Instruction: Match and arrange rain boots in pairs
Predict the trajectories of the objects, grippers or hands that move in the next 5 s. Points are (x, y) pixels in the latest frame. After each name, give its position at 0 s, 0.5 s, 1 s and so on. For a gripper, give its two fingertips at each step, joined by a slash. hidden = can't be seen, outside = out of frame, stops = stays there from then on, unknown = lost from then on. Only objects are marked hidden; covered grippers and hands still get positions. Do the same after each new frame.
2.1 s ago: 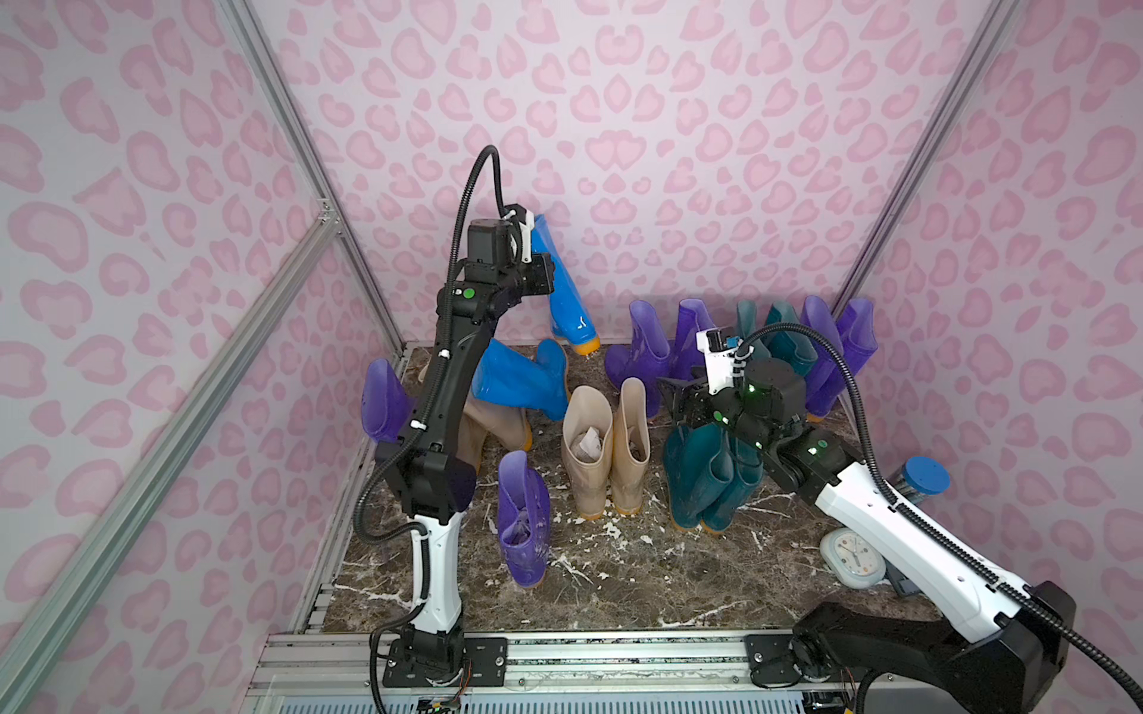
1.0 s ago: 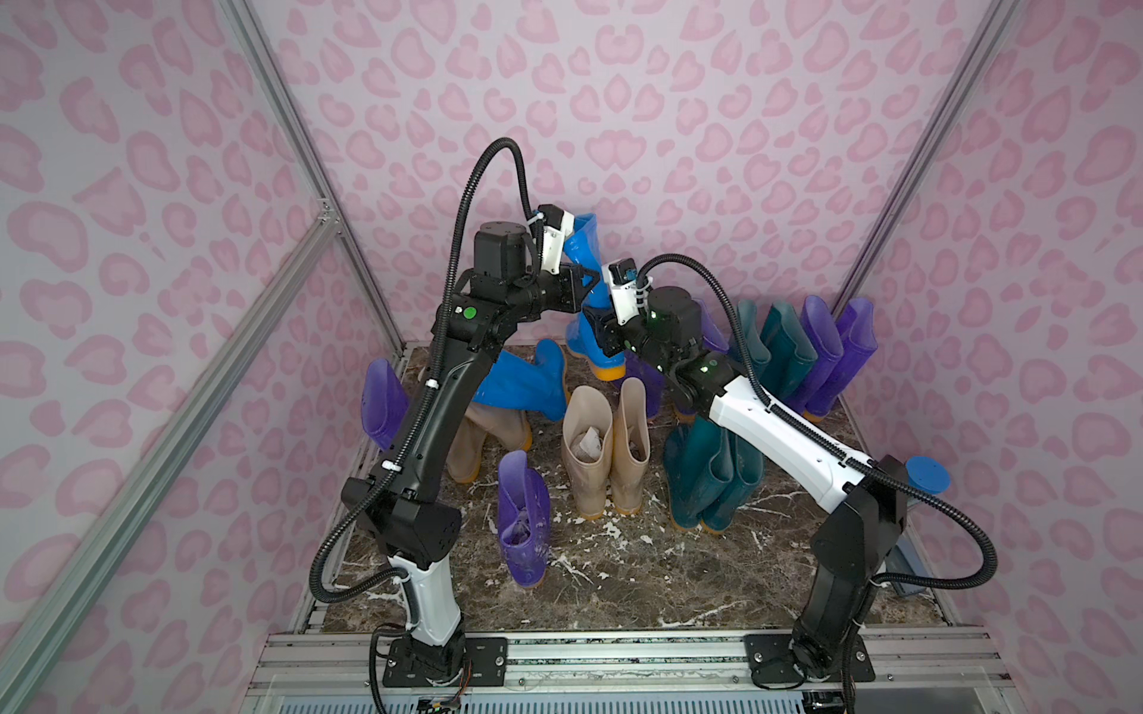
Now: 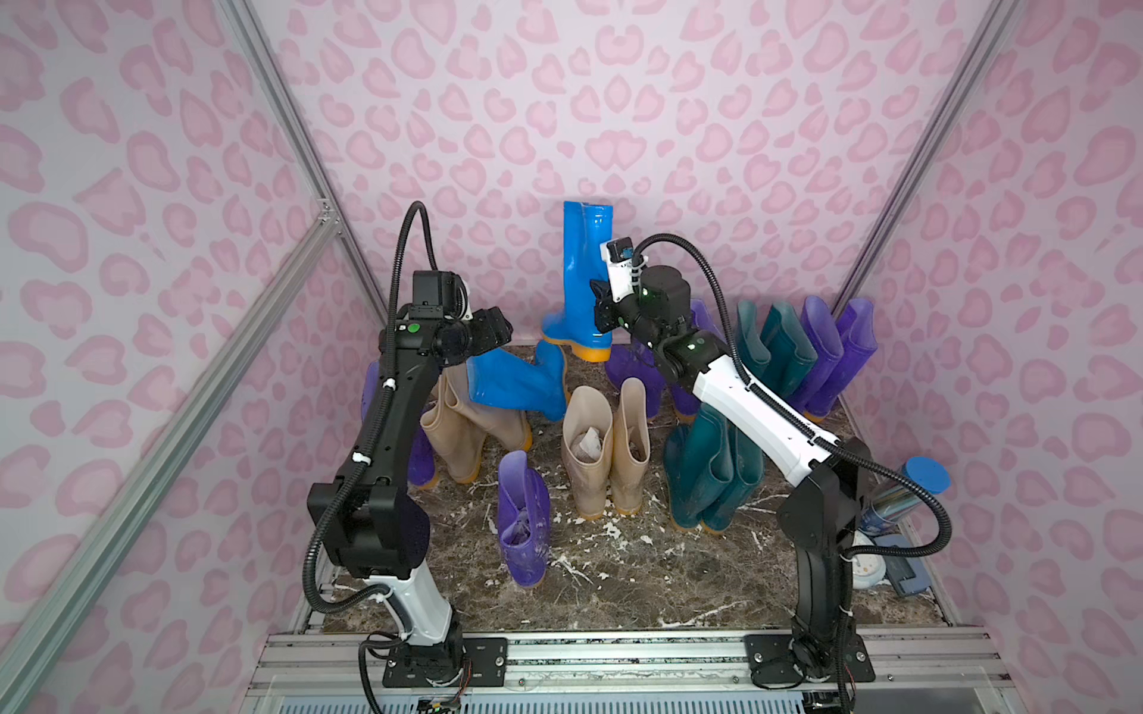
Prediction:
blue rain boot: (584, 291) (594, 293) (604, 295) (612, 296) (607, 294) (604, 294) (599, 300) (586, 309) (575, 323) (580, 340) (587, 354)
blue rain boot: (523, 380) (526, 375) (528, 370) (531, 365) stops
beige rain boot: (491, 412) (492, 411) (494, 410) (495, 408) (498, 406) (501, 404) (505, 399) stops
robot's left gripper: (478, 342)/(510, 328) (474, 379)/(506, 364) (484, 381)/(492, 378) (511, 329)/(512, 329) (523, 307)/(524, 307) (525, 341)/(527, 341) (508, 328)/(548, 324) (533, 298)/(565, 280) (528, 317)/(561, 301) (519, 325)/(552, 309) (508, 327)/(545, 313)
robot's right gripper: (592, 281)/(594, 280) (600, 290)/(602, 289) (605, 296)/(607, 295) (615, 286)/(617, 285) (608, 284)/(610, 283) (609, 286)/(611, 285) (608, 289)/(610, 288) (591, 303)/(593, 302) (572, 320)/(574, 320) (566, 319)/(584, 311) (562, 306)/(598, 288)

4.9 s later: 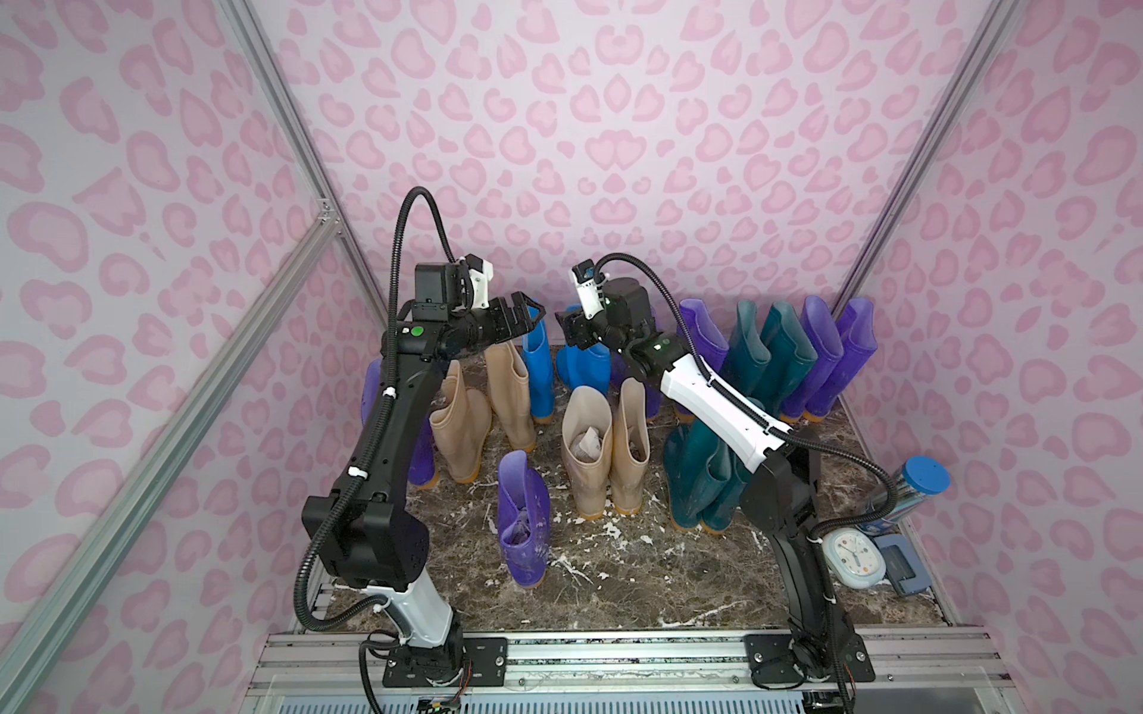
robot's left gripper: (509, 326)/(544, 311) (516, 343)/(557, 335) (515, 336)/(557, 331) (515, 337)/(558, 332) (515, 341)/(560, 337) (516, 357)/(558, 356) (513, 360)/(555, 358) (510, 359)/(551, 356) (510, 359)/(551, 354) (513, 352)/(555, 347) (518, 327)/(556, 327)
robot's right gripper: (558, 314)/(589, 298) (572, 311)/(606, 293) (592, 318)/(593, 317) (594, 316)/(596, 315) (608, 289)/(635, 284) (622, 311)/(654, 303) (646, 323)/(648, 323) (667, 320)/(669, 319) (664, 317)/(666, 316) (636, 310)/(657, 306) (649, 329)/(677, 323)

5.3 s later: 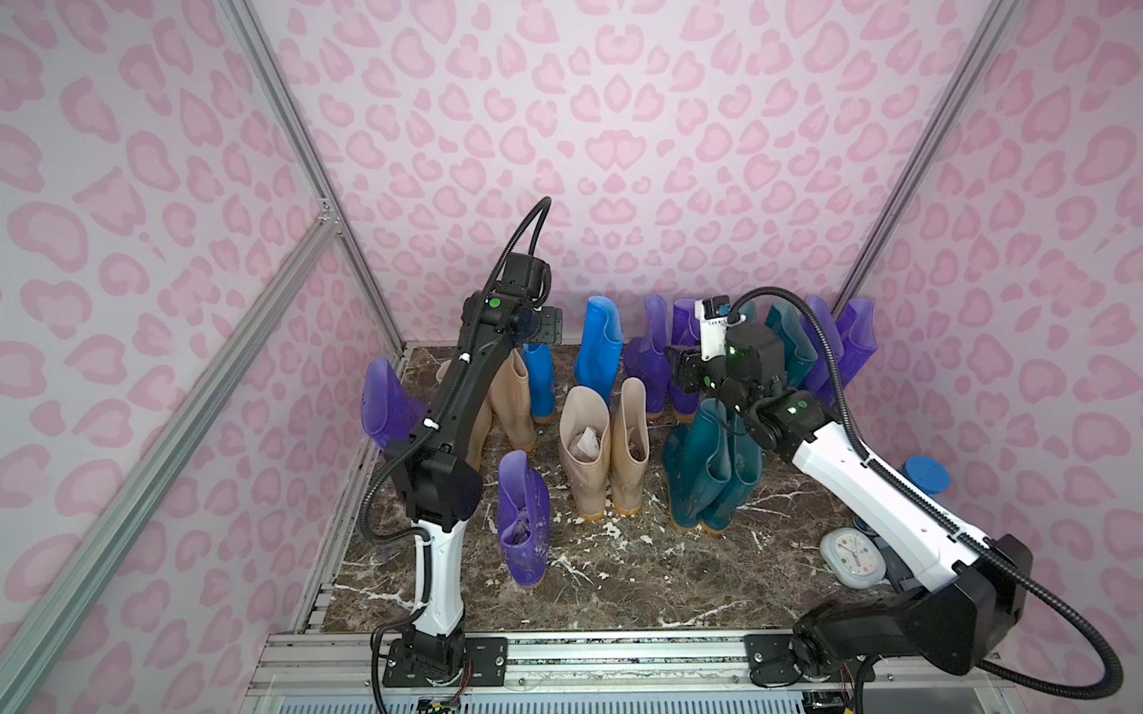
blue rain boot: (538, 362) (549, 362) (561, 362) stops
beige rain boot with paper stuffing: (588, 452) (588, 452) (588, 452) (588, 452) (588, 452) (588, 453) (591, 459) (597, 472) (598, 483) stops
beige rain boot: (630, 448) (630, 448) (630, 448) (630, 448) (630, 449) (631, 453) (643, 454) (648, 454) (643, 467) (652, 471) (659, 471)
robot's left gripper: (518, 327)/(554, 329) (554, 330)/(555, 330) (565, 333)/(569, 333) (548, 311)/(585, 310) (553, 425)/(597, 433) (582, 426)/(627, 433) (594, 432)/(596, 432) (605, 446)/(607, 446) (596, 461)/(598, 462) (577, 446)/(606, 461) (502, 376)/(553, 385)
robot's right gripper: (665, 349)/(694, 343) (674, 364)/(700, 360) (676, 362)/(702, 358) (630, 382)/(665, 370) (615, 415)/(643, 405) (629, 414)/(631, 413) (656, 409)/(658, 408) (656, 414)/(658, 413) (645, 428)/(647, 427) (650, 432)/(658, 430) (650, 403)/(671, 396)

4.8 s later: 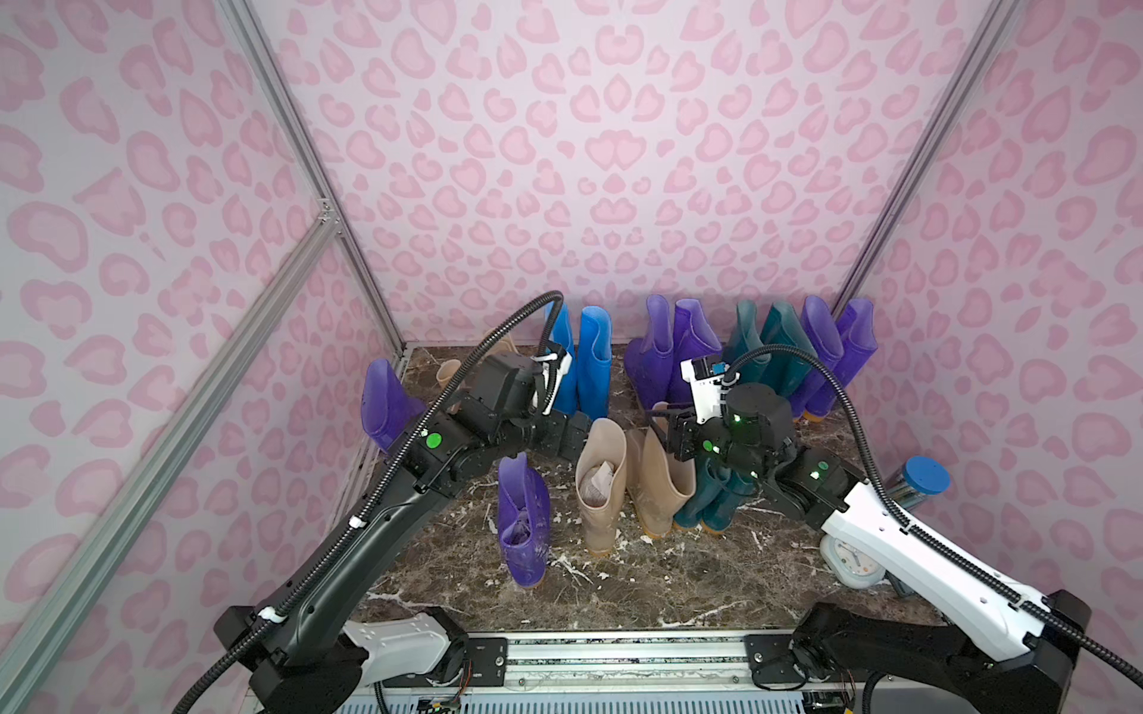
beige rain boot: (509, 393) (509, 393) (509, 393) (524, 383) (525, 374) stops
beige rain boot: (459, 427) (459, 427) (459, 427) (459, 427) (459, 427) (459, 427) (459, 427) (459, 427) (469, 413) (483, 397) (494, 384)
robot's left gripper: (540, 404)/(589, 424) (498, 365)/(540, 364) (521, 345)/(523, 345) (528, 337)/(530, 337) (523, 326)/(525, 327) (514, 327)/(537, 334) (469, 339)/(513, 343) (432, 417)/(465, 415) (465, 372)/(468, 371) (486, 354)/(488, 354) (494, 360)/(496, 360)
robot's right gripper: (646, 415)/(667, 409) (652, 405)/(676, 397) (670, 407)/(693, 400) (674, 404)/(695, 399) (674, 405)/(695, 400) (672, 400)/(693, 395) (663, 402)/(685, 395) (655, 409)/(680, 399) stops

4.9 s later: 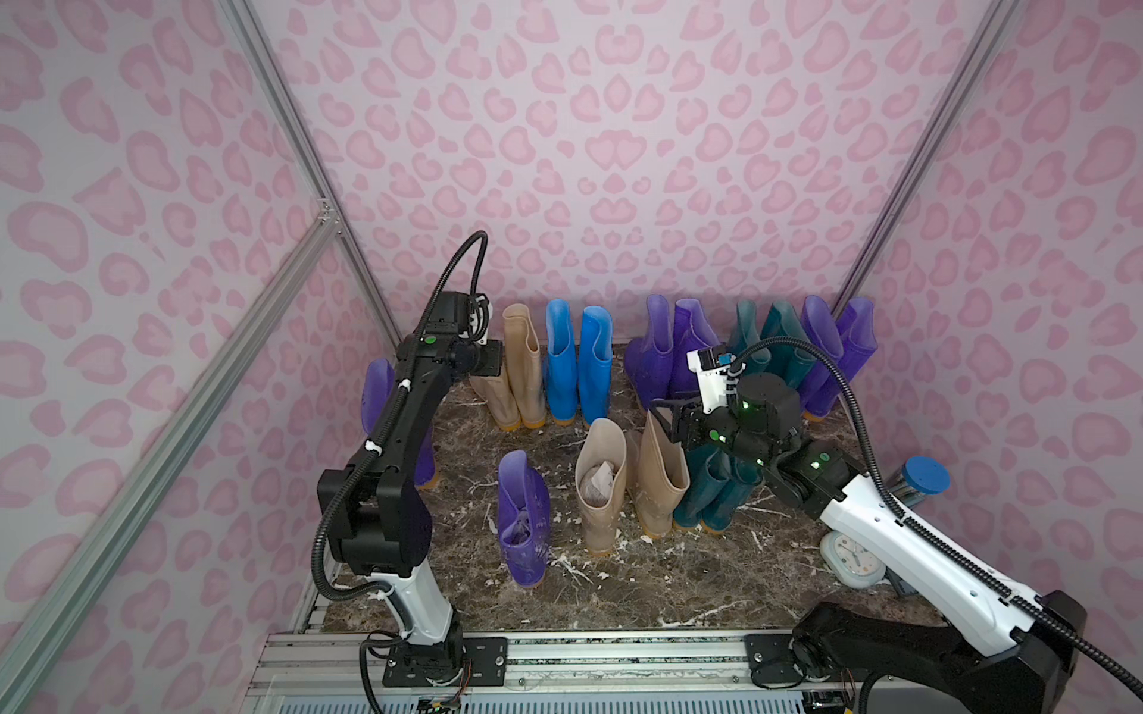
robot's left gripper: (493, 359)/(495, 359) (479, 355)/(511, 358) (473, 401)/(514, 401) (495, 483)/(533, 483) (496, 480)/(534, 483) (492, 473)/(531, 478) (487, 462)/(525, 468) stops
robot's right gripper: (650, 405)/(674, 397) (650, 405)/(676, 396) (659, 402)/(686, 392) (603, 440)/(636, 423) (575, 466)/(616, 453) (581, 478)/(625, 465) (585, 469)/(631, 458) (549, 465)/(600, 448) (603, 450)/(604, 450) (611, 434)/(613, 434) (620, 444)/(621, 443)

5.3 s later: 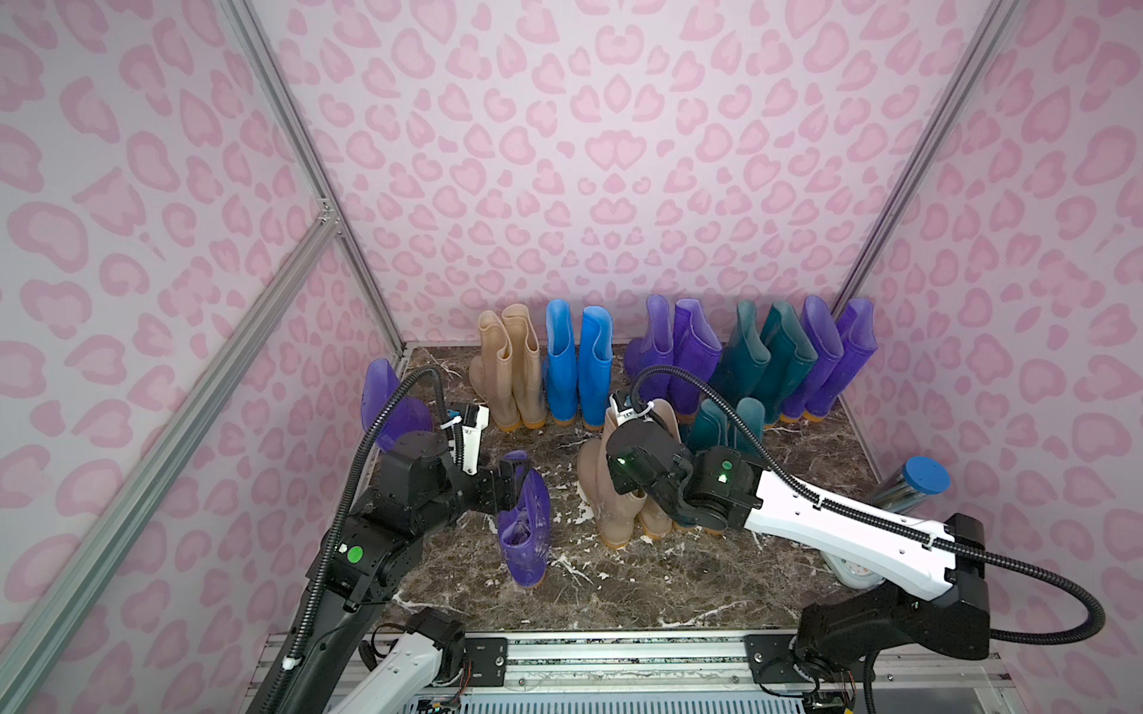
purple rain boot: (523, 518) (523, 518) (523, 518) (524, 518) (530, 507) (545, 471) (550, 467) (546, 482) (546, 488) (552, 486) (555, 486)
robot's left gripper: (492, 457)/(529, 463) (493, 454)/(531, 460) (484, 467)/(524, 470) (506, 480)/(541, 483) (527, 475)/(528, 475) (548, 435)/(550, 435) (541, 424)/(543, 424) (539, 451)/(541, 451) (545, 447)/(547, 447) (547, 440)/(550, 440) (532, 422)/(560, 425)
robot's right gripper: (621, 442)/(623, 441) (627, 443)/(631, 441) (600, 438)/(632, 423) (645, 412)/(685, 401) (662, 415)/(700, 406) (675, 414)/(712, 407) stops

